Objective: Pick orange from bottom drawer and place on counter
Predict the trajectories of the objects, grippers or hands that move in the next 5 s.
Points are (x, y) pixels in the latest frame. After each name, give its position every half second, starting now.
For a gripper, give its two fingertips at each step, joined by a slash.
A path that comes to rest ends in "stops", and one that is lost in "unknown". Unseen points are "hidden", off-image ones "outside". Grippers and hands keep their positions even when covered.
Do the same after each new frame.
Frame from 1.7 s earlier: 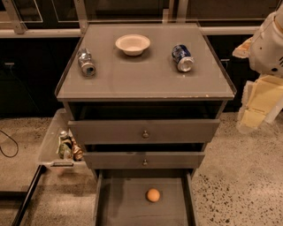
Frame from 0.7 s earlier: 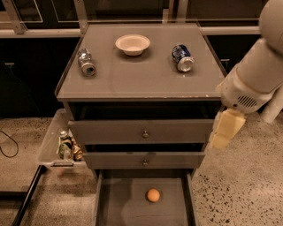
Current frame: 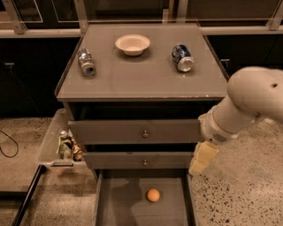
robot gripper: (198, 118)/(193, 173) (192, 130)/(188, 184) (191, 134)/(187, 187) (181, 151)/(176, 201) (173, 165)/(166, 213) (168, 177)/(161, 222) (168, 181)/(160, 224) (171, 179)/(162, 220) (174, 174)/(166, 214) (176, 170)/(168, 209) (175, 170)/(167, 209)

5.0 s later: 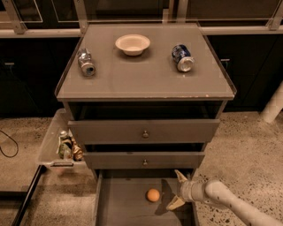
robot gripper: (175, 170)/(167, 209) (171, 171)/(165, 209) (167, 172)/(163, 209) (164, 173)/(162, 210) (160, 175)/(160, 213) (158, 178)/(158, 214) (157, 179)/(156, 215) (155, 181)/(155, 212) (152, 187)/(151, 205) (152, 188)/(151, 204) (155, 187)/(154, 203)

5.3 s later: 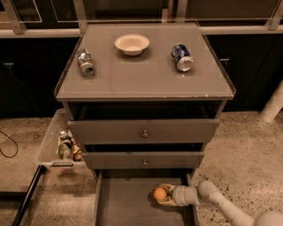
orange: (160, 194) (170, 186) (174, 180) (172, 177) (171, 175) (178, 156) (190, 133) (191, 116) (184, 108) (174, 96) (159, 77)
robot gripper: (159, 186)/(157, 202) (169, 177)/(167, 195) (172, 170)/(170, 190) (170, 167)/(169, 187) (169, 165)/(168, 185) (175, 145)/(175, 167) (186, 121)/(186, 146) (187, 103)/(187, 129) (179, 95)/(180, 121) (168, 83)/(171, 109) (153, 64)/(158, 91)

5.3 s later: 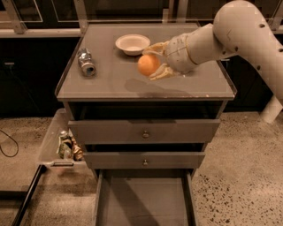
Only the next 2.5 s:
orange: (149, 65) (150, 62) (151, 60) (153, 63) (154, 65) (155, 67)
robot gripper: (143, 52)/(149, 78) (145, 49)/(149, 75) (148, 47)/(149, 71) (150, 51)/(150, 73) (151, 54)/(150, 75) (151, 56)/(151, 77)

